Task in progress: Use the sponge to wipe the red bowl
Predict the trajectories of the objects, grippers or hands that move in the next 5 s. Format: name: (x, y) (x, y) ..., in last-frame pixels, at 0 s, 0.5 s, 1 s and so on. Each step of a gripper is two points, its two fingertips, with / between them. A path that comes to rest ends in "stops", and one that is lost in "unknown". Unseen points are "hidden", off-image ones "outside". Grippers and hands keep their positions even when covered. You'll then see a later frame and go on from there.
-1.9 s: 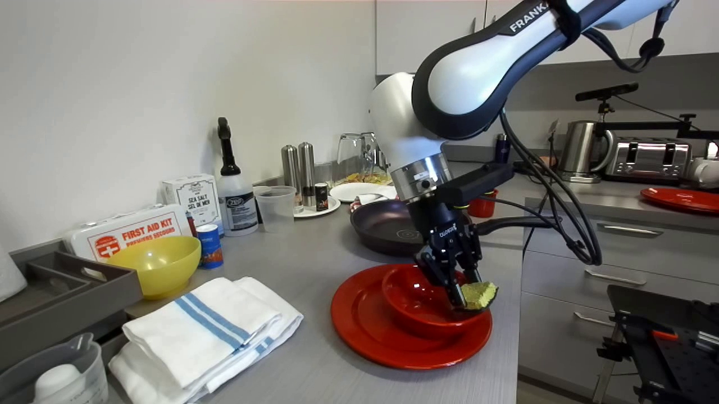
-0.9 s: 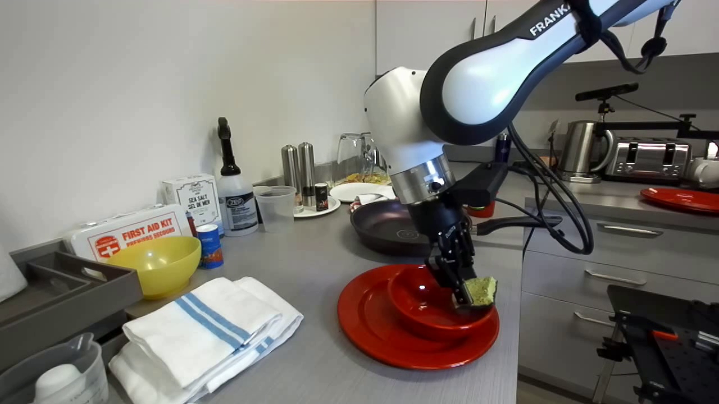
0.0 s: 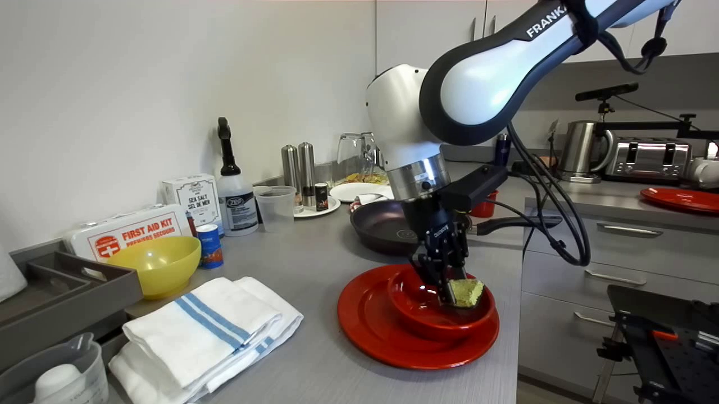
yellow-green sponge: (464, 294) (454, 299) (461, 300) (460, 300) (451, 300) (423, 298) (403, 294) (412, 301) (422, 309) (430, 314) (421, 301)
red bowl: (440, 301) (440, 301) (443, 301) (444, 301) (442, 301) (432, 299) (415, 292) (420, 298) (425, 305) (430, 310) (420, 298)
gripper: (462, 288)/(450, 303) (451, 294)/(438, 308) (457, 293)/(446, 308) (459, 293)/(447, 308) (459, 295)/(441, 308) (430, 294)/(408, 300) (412, 291)/(388, 294) (422, 303)/(397, 305) (437, 318)/(410, 322) (441, 311)/(415, 315) (430, 293)/(408, 298)

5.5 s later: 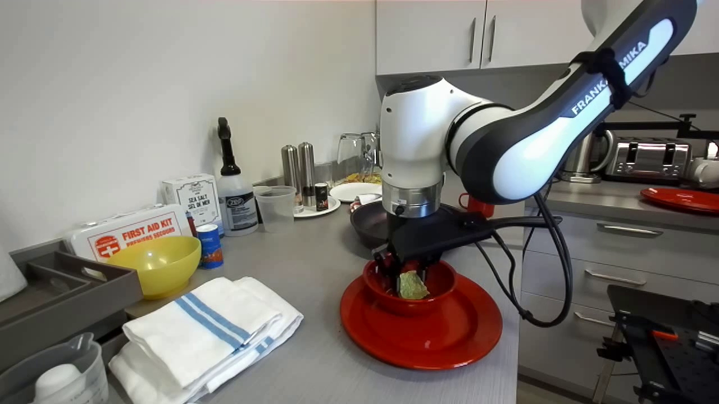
yellow-green sponge: (412, 286) (409, 281) (405, 275) (401, 268) (399, 263) (407, 268) (416, 276) (427, 286) (436, 293) (440, 295) (443, 297)
red bowl: (410, 286) (409, 285) (409, 284) (408, 281) (407, 279) (407, 279) (409, 280) (413, 282) (421, 288) (427, 291) (431, 293)
gripper: (418, 282)/(397, 288) (415, 277)/(394, 283) (410, 266)/(390, 271) (406, 259)/(386, 263) (403, 252)/(382, 256) (414, 259)/(393, 263) (422, 267)/(401, 271) (434, 285)/(412, 290) (444, 291)/(421, 298) (453, 297)/(429, 305) (451, 293)/(426, 301)

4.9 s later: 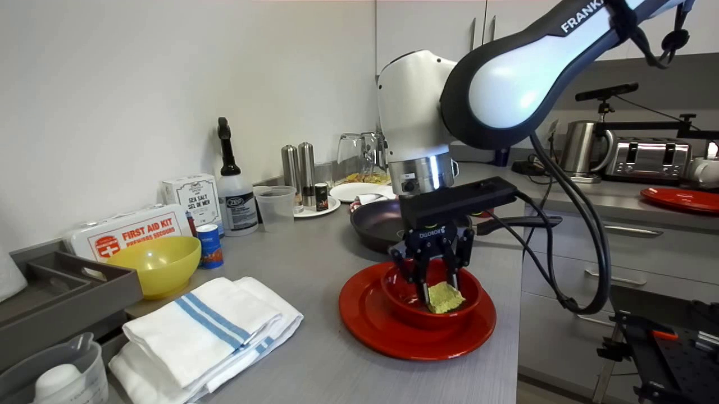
yellow-green sponge: (444, 297) (440, 295) (436, 291) (430, 288) (425, 284) (413, 278) (399, 282) (393, 288) (397, 290) (401, 291) (432, 295)
red bowl: (431, 293) (431, 293) (429, 290) (426, 286) (422, 282) (421, 281) (412, 284) (403, 289) (401, 290) (399, 290) (416, 292)
gripper: (451, 294)/(427, 301) (448, 289)/(423, 297) (449, 295)/(425, 303) (452, 302)/(428, 310) (438, 287)/(416, 294) (421, 273)/(400, 280) (404, 275)/(381, 280) (398, 285)/(373, 289) (400, 284)/(375, 287) (410, 288)/(386, 292) (447, 292)/(425, 300)

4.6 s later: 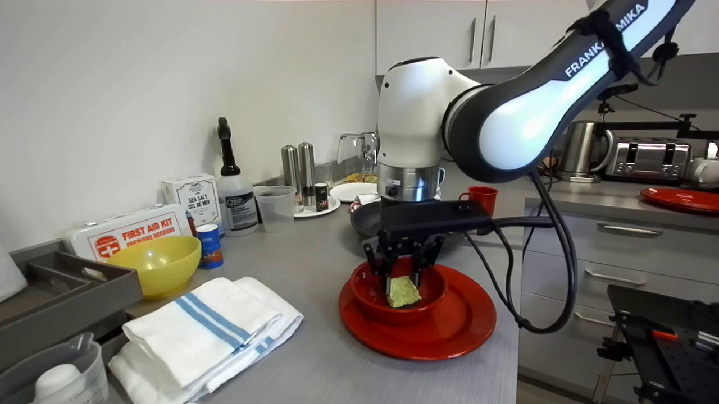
yellow-green sponge: (402, 292) (440, 295) (457, 294) (460, 289) (463, 284) (464, 286) (440, 296) (400, 299) (383, 283) (385, 279) (392, 281)
red bowl: (399, 291) (424, 293) (440, 293) (440, 292) (441, 292) (442, 292) (441, 294) (418, 298) (408, 298) stops
gripper: (411, 288)/(387, 292) (453, 290)/(431, 300) (464, 287)/(443, 299) (467, 279)/(448, 293) (465, 272)/(446, 287) (470, 273)/(452, 288) (446, 292)/(425, 303) (408, 297)/(383, 301) (391, 283)/(366, 281) (394, 276)/(369, 273) (403, 282)/(380, 279)

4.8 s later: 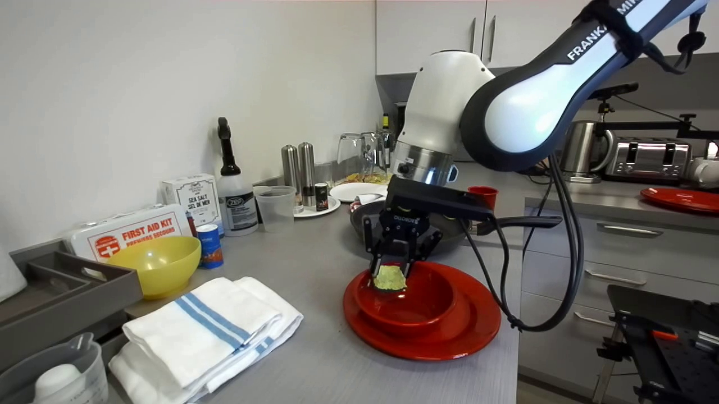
yellow-green sponge: (389, 279) (397, 284) (405, 293) (409, 304) (424, 320) (426, 312) (419, 300) (407, 287) (397, 273) (392, 262) (400, 266)
red bowl: (406, 297) (406, 297) (406, 290) (408, 300) (417, 313) (422, 307) (419, 299) (411, 291) (404, 284) stops
gripper: (399, 279)/(375, 276) (407, 284)/(383, 281) (414, 294)/(392, 292) (417, 302)/(393, 301) (435, 323)/(407, 323) (437, 313)/(411, 314) (430, 301)/(406, 303) (413, 284)/(391, 287) (405, 271)/(383, 274) (398, 257)/(377, 258) (406, 261)/(385, 262)

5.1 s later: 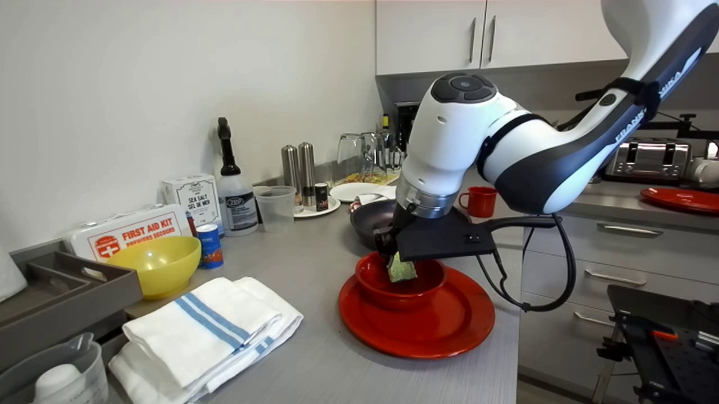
yellow-green sponge: (401, 267) (414, 275) (429, 285) (445, 295) (453, 302) (439, 305) (425, 309) (419, 311) (413, 312) (420, 319) (438, 323)
red bowl: (400, 281) (407, 278) (420, 285) (438, 295) (448, 301) (446, 304) (445, 306) (436, 307) (426, 308) (431, 313) (449, 315)
large red plate: (417, 307) (417, 307) (417, 308) (420, 311) (425, 314) (425, 314) (425, 314) (425, 314) (425, 314) (427, 317) (434, 322)
gripper: (408, 262)/(388, 264) (422, 267)/(400, 270) (436, 278)/(414, 283) (455, 289)/(432, 297) (465, 296)/(442, 305) (451, 306)/(426, 312) (439, 309)/(412, 313) (416, 306)/(390, 306) (416, 309)/(390, 308) (432, 318)/(405, 319) (451, 323)/(423, 326)

